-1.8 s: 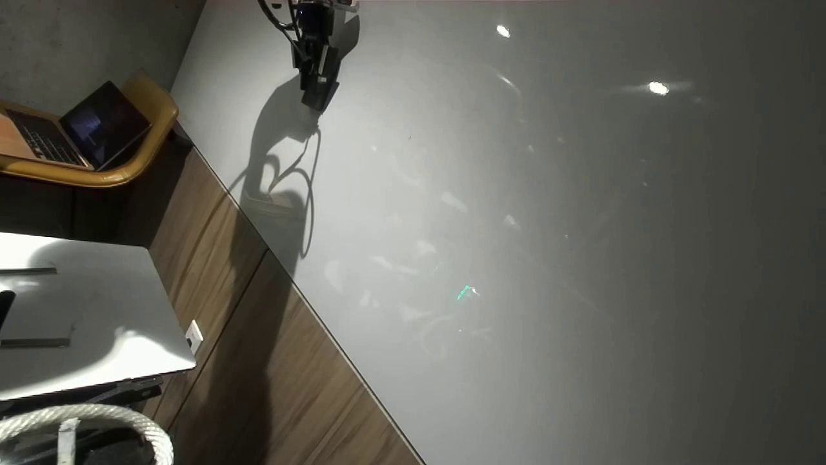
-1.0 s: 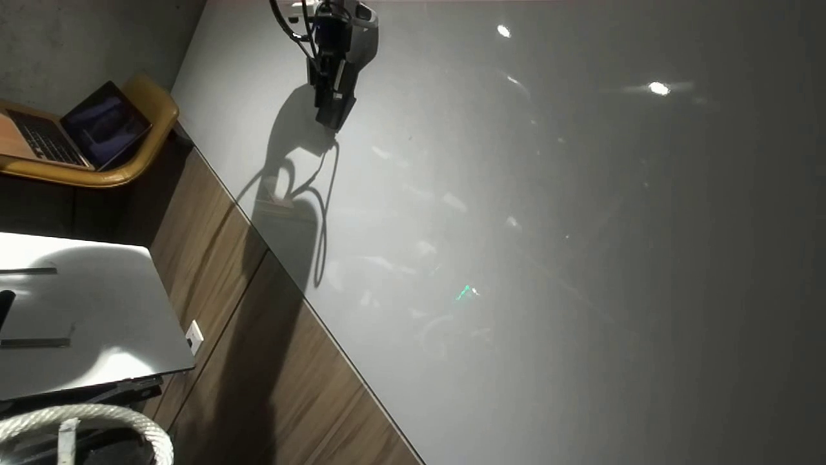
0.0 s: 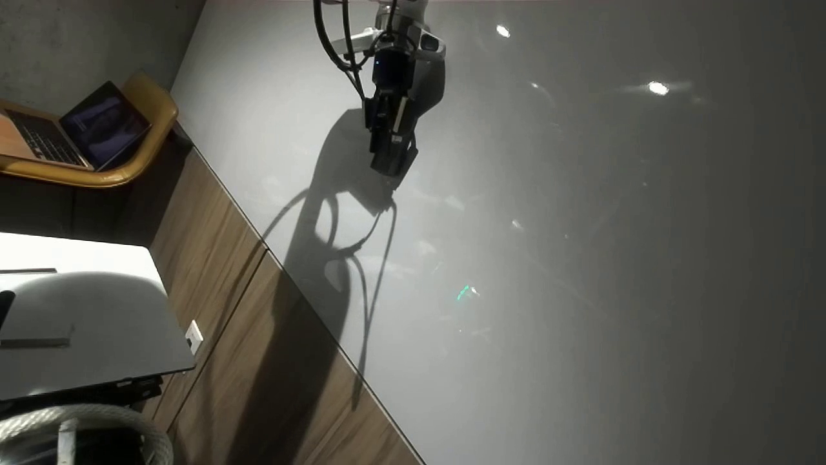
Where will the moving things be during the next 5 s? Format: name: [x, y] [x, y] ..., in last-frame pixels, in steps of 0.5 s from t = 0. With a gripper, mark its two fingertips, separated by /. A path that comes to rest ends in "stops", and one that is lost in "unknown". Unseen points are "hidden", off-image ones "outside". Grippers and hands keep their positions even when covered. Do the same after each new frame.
black whiteboard eraser: [394, 158] [370, 160] [307, 169] [223, 212] [184, 230] [166, 246] [157, 266] [162, 272] [162, 274] [156, 278] [152, 279]
gripper: [391, 157]/[376, 154] [372, 170]/[357, 166] [297, 177]/[284, 172] [199, 222]/[193, 212] [155, 241]/[154, 227] [142, 254]/[141, 240] [130, 278]/[129, 262] [141, 283]/[137, 266] [139, 285]/[134, 267] [131, 289]/[126, 270] [129, 290]/[123, 271]

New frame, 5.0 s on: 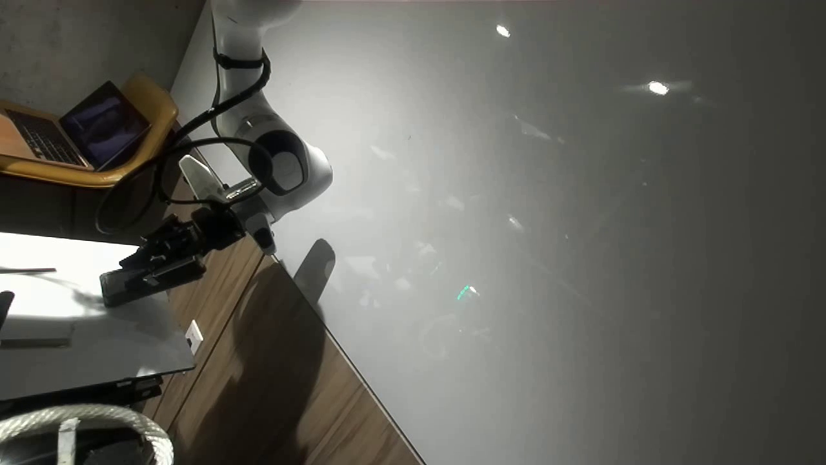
gripper: [129, 290]/[123, 271] [129, 293]/[122, 268] [127, 301]/[117, 266] [141, 292]/[126, 261] [160, 299]/[140, 274] [145, 317]/[128, 290] [153, 306]/[135, 280] [179, 255]/[160, 232] [200, 208]/[183, 184] stops

